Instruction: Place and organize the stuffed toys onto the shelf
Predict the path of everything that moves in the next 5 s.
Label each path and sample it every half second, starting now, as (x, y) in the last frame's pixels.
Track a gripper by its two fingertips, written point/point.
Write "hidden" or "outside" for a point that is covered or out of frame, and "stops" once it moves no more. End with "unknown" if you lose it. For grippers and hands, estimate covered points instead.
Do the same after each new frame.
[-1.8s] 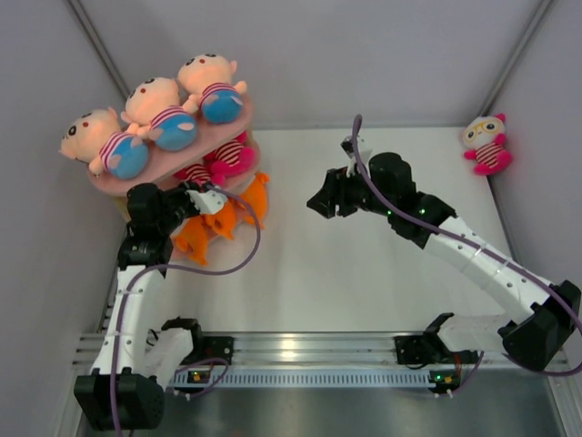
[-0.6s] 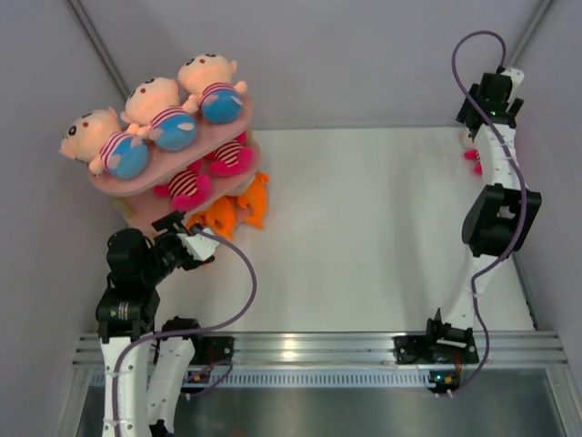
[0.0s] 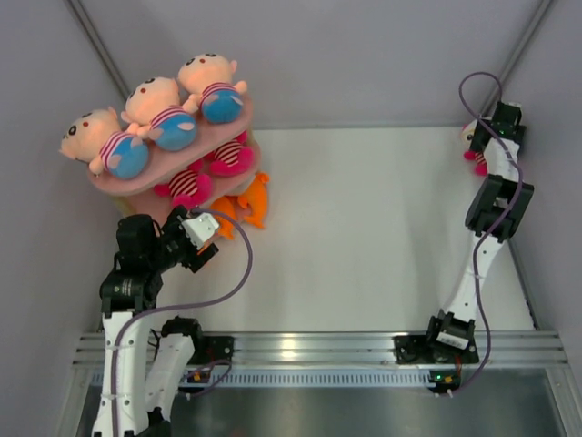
pink panda plush with yellow glasses: (486, 146) (469, 149) (408, 144) (306, 213) (248, 216) (229, 228) (222, 235) (179, 225) (171, 225) (144, 223) (141, 227)
robot's left gripper: (195, 222)/(214, 245) (191, 220)/(209, 239) (190, 240)/(205, 254) (208, 258)/(223, 283) (222, 252)/(232, 285) (226, 259)/(230, 270) (221, 254)/(221, 254) (172, 227)/(172, 227) (165, 224)/(165, 224) (144, 225)/(144, 225) (144, 230)/(144, 230)
robot's right gripper: (478, 152)/(503, 156) (476, 154)/(476, 154) (415, 154)/(415, 154) (309, 226)/(310, 227) (253, 226)/(253, 226) (237, 240)/(237, 240) (234, 236)/(241, 244) (260, 215)/(272, 218) (242, 212)/(260, 202) (202, 196)/(220, 187) (187, 185)/(206, 177)

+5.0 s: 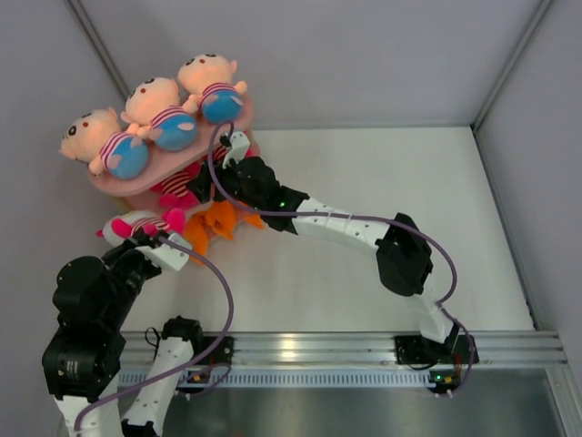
pink panda plush with yellow glasses: (141, 227) (145, 225) (155, 213) (161, 206) (162, 204) (164, 199) (156, 192) (152, 190) (148, 191) stops
pink striped plush: (174, 177) (178, 175) (188, 171) (193, 169) stops
robot's left gripper: (144, 230)/(144, 230) (149, 227)/(149, 227) (164, 215)/(164, 215) (173, 224)/(173, 224) (179, 220)/(179, 220) (181, 213)/(181, 213) (172, 204)/(172, 204) (162, 207)/(162, 209) (160, 202)/(159, 222) (159, 210)/(166, 234) (161, 266)/(183, 285)
robot's right gripper: (188, 185)/(207, 177) (200, 184)/(202, 183) (215, 176)/(217, 176) (218, 173)/(221, 172) (222, 175)/(224, 175) (223, 174)/(226, 174) (223, 174)/(225, 173) (223, 174)/(225, 173) (218, 175)/(229, 173) (213, 175)/(236, 168) (265, 179)/(291, 167)

